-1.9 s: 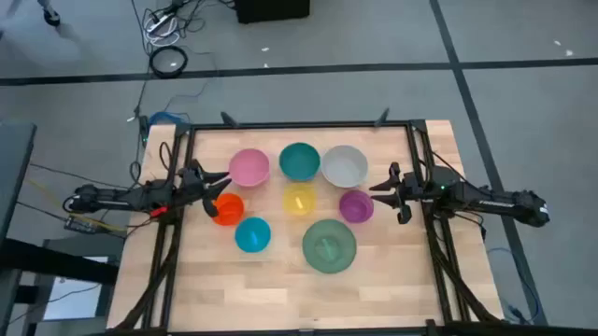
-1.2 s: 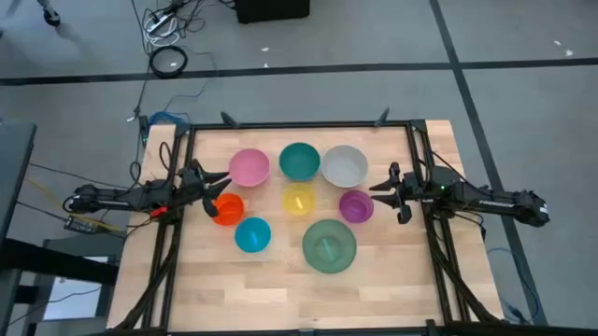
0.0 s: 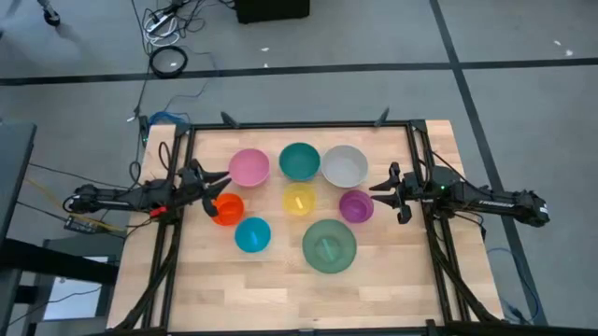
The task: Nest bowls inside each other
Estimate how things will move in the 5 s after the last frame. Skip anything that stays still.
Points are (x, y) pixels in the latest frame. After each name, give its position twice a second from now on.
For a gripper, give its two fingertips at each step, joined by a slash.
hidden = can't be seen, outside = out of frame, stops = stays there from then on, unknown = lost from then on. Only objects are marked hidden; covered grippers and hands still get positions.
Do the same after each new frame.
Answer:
robot's left gripper: (229, 174)/(231, 180) (226, 170)/(228, 176) (224, 168)/(226, 173) (223, 166)/(224, 172) (219, 163)/(220, 168) (223, 159)/(226, 166) (234, 170)/(237, 178) (238, 181)/(240, 189) (245, 186)/(247, 194) (246, 186)/(249, 194) (267, 183)/(271, 191)
robot's right gripper: (371, 196)/(370, 190) (371, 196)/(370, 188) (371, 195)/(370, 187) (378, 187)/(377, 180) (389, 167)/(389, 160) (366, 150)/(368, 146) (356, 167)/(358, 163) (354, 178)/(357, 172) (358, 180)/(362, 173) (351, 183)/(356, 176) (349, 179)/(354, 172)

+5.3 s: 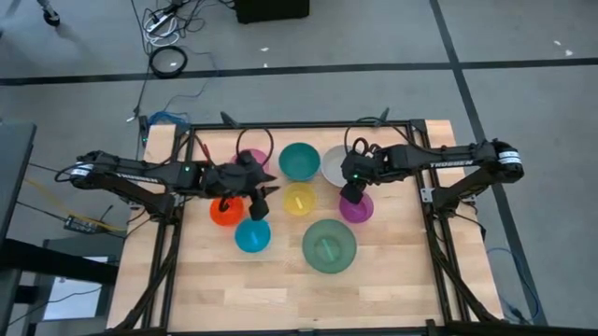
robot's left gripper: (277, 179)/(280, 187) (282, 176)/(285, 185) (287, 173)/(290, 182) (288, 172)/(291, 180) (289, 171)/(292, 180) (288, 174)/(291, 182) (290, 173)/(293, 181) (290, 172)/(293, 180) (293, 167)/(296, 175) (293, 162)/(296, 170) (246, 158)/(251, 166)
robot's right gripper: (349, 178)/(354, 171) (343, 177)/(348, 170) (343, 177)/(347, 169) (342, 178)/(346, 171) (338, 178)/(342, 170) (329, 174)/(333, 167) (321, 171)/(325, 163) (316, 168)/(321, 161) (310, 165)/(315, 157) (310, 163)/(314, 155) (345, 165)/(350, 157)

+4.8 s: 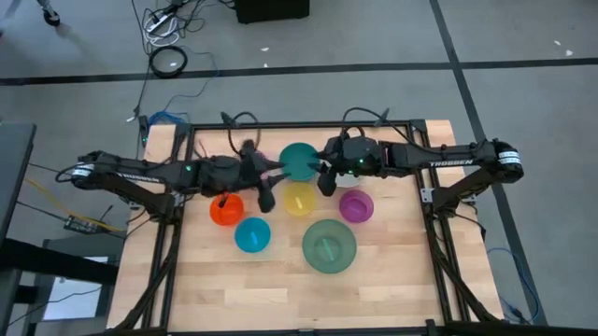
light grey bowl: (345, 166) (345, 166) (345, 166) (345, 166) (345, 166) (344, 167) (344, 168) (343, 169) (340, 185) (336, 210) (332, 235)
robot's left gripper: (283, 163)/(287, 171) (216, 172)/(220, 180) (227, 168)/(232, 176) (227, 163)/(231, 171) (226, 162)/(231, 170) (226, 161)/(231, 169) (226, 160)/(231, 168) (226, 160)/(231, 168) (226, 155)/(231, 163) (226, 155)/(232, 162) (228, 161)/(232, 169)
robot's right gripper: (310, 165)/(314, 157) (364, 180)/(369, 173) (337, 177)/(343, 170) (330, 181)/(336, 174) (335, 186)/(341, 180) (336, 187)/(341, 180) (333, 186)/(335, 183) (334, 173)/(334, 173) (335, 231)/(335, 231) (334, 246)/(334, 240) (348, 189)/(351, 179)

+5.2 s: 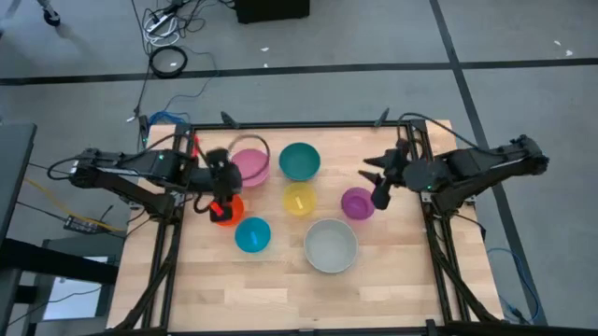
light grey bowl: (331, 245) (331, 245) (331, 245) (331, 245) (331, 245) (331, 245) (324, 245) (319, 247) stops
translucent green bowl: (331, 246) (331, 246) (331, 246) (331, 246) (331, 246) (331, 246) (324, 246) (319, 248) stops
pink bowl: (249, 167) (249, 167) (249, 167) (264, 174) (299, 190) (319, 213) (322, 241) (318, 248) stops
robot's left gripper: (240, 182)/(240, 192) (240, 179)/(241, 187) (242, 182)/(243, 189) (252, 181)/(252, 181) (297, 214)/(297, 214) (319, 240)/(319, 240) (317, 258)/(316, 260) (314, 242)/(313, 247) (273, 163)/(273, 170) (261, 160)/(263, 166) (261, 163)/(263, 169)
robot's right gripper: (359, 171)/(364, 162) (352, 178)/(357, 169) (347, 184)/(351, 174) (347, 184)/(351, 174) (354, 166)/(359, 159) (370, 157)/(375, 150) (366, 166)/(371, 158) (355, 170)/(360, 162) (308, 161)/(312, 154) (286, 168)/(291, 161) (282, 175)/(287, 165)

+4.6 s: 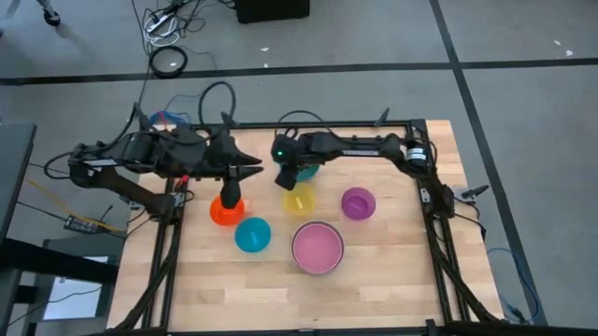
dark teal bowl: (299, 161) (299, 161) (299, 161) (300, 158) (302, 143) (311, 172) (313, 214) (314, 242) (316, 251) stops
robot's left gripper: (261, 161)/(263, 167) (261, 162)/(263, 169) (261, 162)/(263, 169) (261, 162)/(263, 169) (257, 160)/(259, 166) (230, 168)/(232, 174) (237, 186)/(239, 192) (237, 188)/(238, 194) (242, 190)/(244, 196) (243, 196)/(245, 202) (243, 195)/(245, 201)
robot's right gripper: (287, 170)/(291, 162) (282, 176)/(287, 166) (284, 175)/(289, 165) (287, 175)/(292, 167) (295, 158)/(296, 158) (313, 188)/(313, 188) (317, 247)/(317, 247) (313, 260)/(313, 259) (319, 275)/(319, 267) (323, 271)/(324, 262) (327, 264)/(329, 256)

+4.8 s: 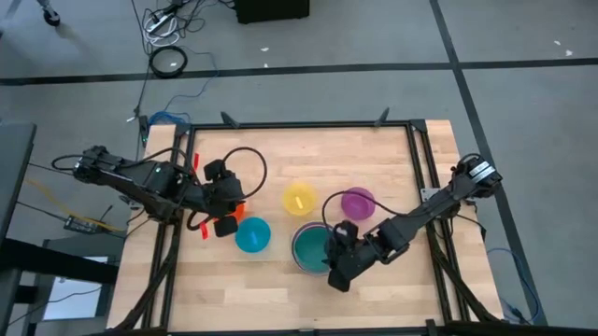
small purple bowl: (358, 203) (358, 203) (358, 203) (358, 203) (359, 203) (360, 203) (356, 200) (319, 231) (318, 250) stops
robot's left gripper: (243, 195)/(245, 201) (243, 195)/(245, 201) (243, 195)/(245, 201) (244, 192)/(245, 198) (244, 192)/(245, 198) (244, 192)/(245, 198) (244, 191)/(245, 197) (244, 191)/(245, 197) (243, 191)/(245, 197) (236, 224)/(236, 230) (242, 248)/(241, 254)
robot's right gripper: (323, 263)/(326, 254) (319, 262)/(322, 254) (350, 221)/(355, 215) (352, 221)/(358, 212) (351, 221)/(358, 212) (352, 220)/(356, 215) (352, 204)/(352, 204) (310, 255)/(310, 255) (314, 266)/(316, 258) (331, 238)/(335, 229) (349, 228)/(355, 219)

